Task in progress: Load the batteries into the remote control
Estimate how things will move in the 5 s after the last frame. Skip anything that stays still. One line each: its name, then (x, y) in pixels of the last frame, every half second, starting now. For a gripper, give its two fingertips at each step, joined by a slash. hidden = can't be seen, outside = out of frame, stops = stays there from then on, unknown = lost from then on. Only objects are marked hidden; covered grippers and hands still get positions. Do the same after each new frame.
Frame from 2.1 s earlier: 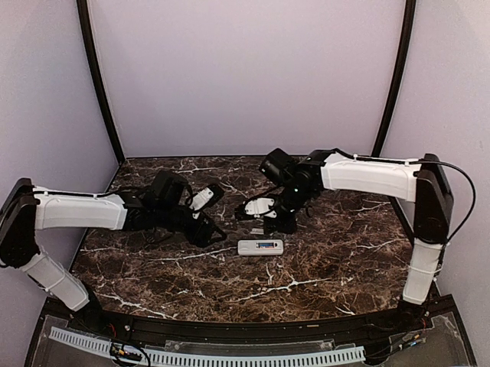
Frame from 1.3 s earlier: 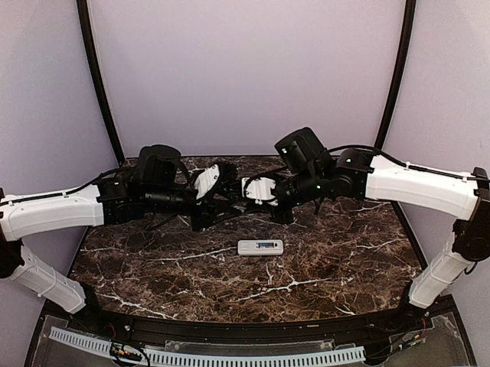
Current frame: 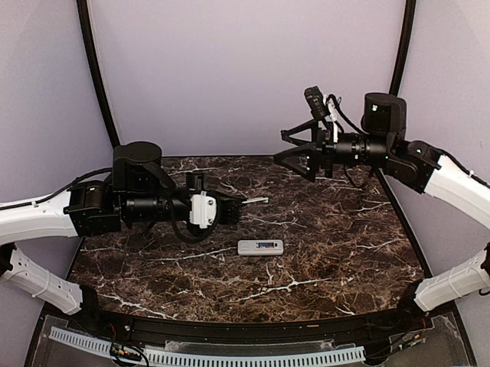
white remote control: (260, 247) (260, 247) (260, 247) (260, 247) (260, 247) (260, 247) (260, 247) (260, 247) (262, 247) (267, 250) (271, 253)
white battery cover with label: (256, 200) (265, 204) (269, 201) (271, 202) (274, 202) (283, 199) (294, 192) (295, 204) (294, 212) (291, 218) (284, 231)
robot's left gripper: (245, 200)/(245, 201) (258, 214)/(258, 214) (263, 205)/(263, 205) (266, 207)/(266, 207) (268, 207)/(268, 208) (271, 199)/(270, 218) (241, 195)/(246, 226) (238, 240)/(241, 264) (244, 244)/(247, 261) (250, 252)/(256, 265) (254, 257)/(264, 272)
robot's right gripper: (275, 159)/(282, 138) (274, 172)/(283, 177) (274, 197)/(278, 200) (273, 192)/(275, 194) (275, 192)/(276, 192) (286, 185)/(287, 186) (300, 179)/(302, 180) (301, 196)/(302, 197) (298, 202)/(299, 203) (297, 208)/(298, 209) (290, 224)/(291, 225)

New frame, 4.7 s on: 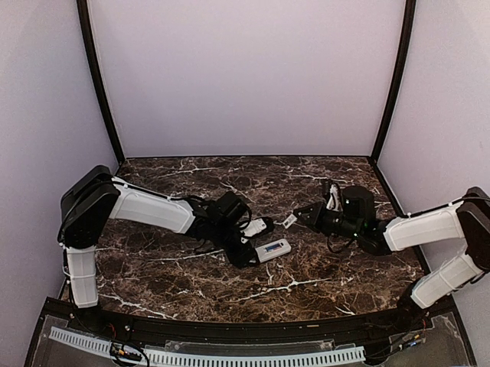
white battery cover with label: (289, 220) (281, 237) (274, 243) (272, 245) (272, 247) stops
robot's right gripper: (294, 212)/(295, 213) (287, 227)/(288, 227) (276, 234)/(277, 234) (273, 234)/(274, 234) (275, 235)/(276, 236) stops

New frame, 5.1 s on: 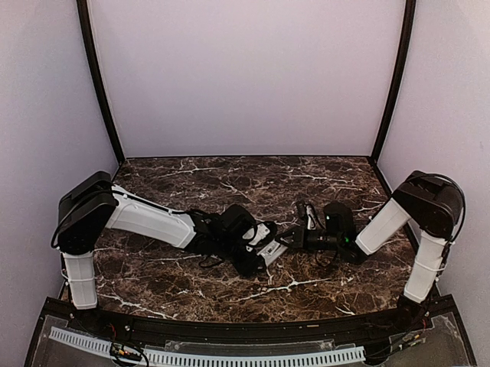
robot's left gripper: (253, 257)/(264, 269) (253, 257)/(264, 269) (253, 257)/(264, 268) (253, 257)/(264, 268) (253, 257)/(264, 268) (254, 257)/(264, 268) (254, 257)/(266, 270) (255, 253)/(267, 266) (258, 245)/(271, 258) (266, 243)/(277, 255) (267, 246)/(275, 255)
robot's right gripper: (276, 238)/(277, 239) (277, 240)/(278, 240) (277, 245)/(280, 246) (276, 243)/(283, 245) (276, 241)/(285, 242) (279, 240)/(288, 240) (288, 224)/(299, 223) (282, 229)/(291, 228) (282, 229)/(290, 228) (282, 232)/(288, 231) (283, 235)/(288, 235)

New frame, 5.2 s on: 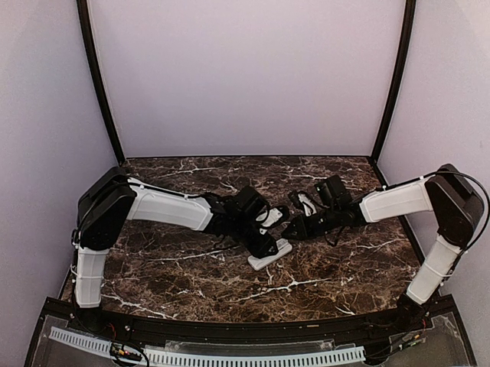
robot's left gripper: (269, 245)/(276, 253) (265, 247)/(275, 257) (252, 253)/(264, 267) (248, 256)/(259, 270) stops
robot's right gripper: (283, 235)/(287, 235) (284, 238)/(288, 238) (285, 239)/(290, 239) (281, 241)/(286, 240) (279, 242)/(283, 241) (275, 238)/(277, 237) stops

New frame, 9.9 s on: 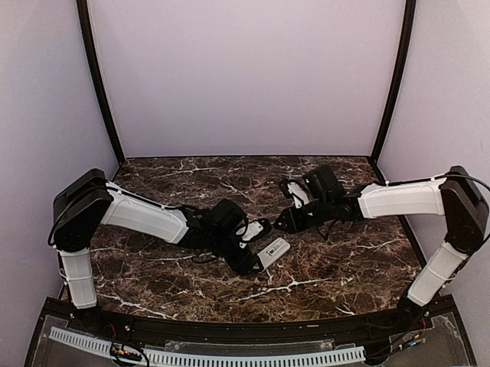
robot's left gripper: (250, 256)/(262, 270) (242, 257)/(255, 273) (242, 264)/(252, 284) (250, 259)/(260, 281) (239, 252)/(250, 271) (234, 256)/(244, 274) (228, 242)/(239, 248) (227, 233)/(239, 240) (227, 236)/(239, 243) (227, 241)/(239, 248) (227, 241)/(239, 248)
robot's right gripper: (275, 226)/(282, 223) (281, 218)/(291, 213) (273, 214)/(277, 213) (275, 236)/(276, 235) (277, 245)/(278, 245) (280, 231)/(283, 230) (286, 241)/(295, 242) (274, 241)/(283, 234) (279, 260)/(283, 245) (282, 263)/(286, 252) (283, 261)/(285, 253)

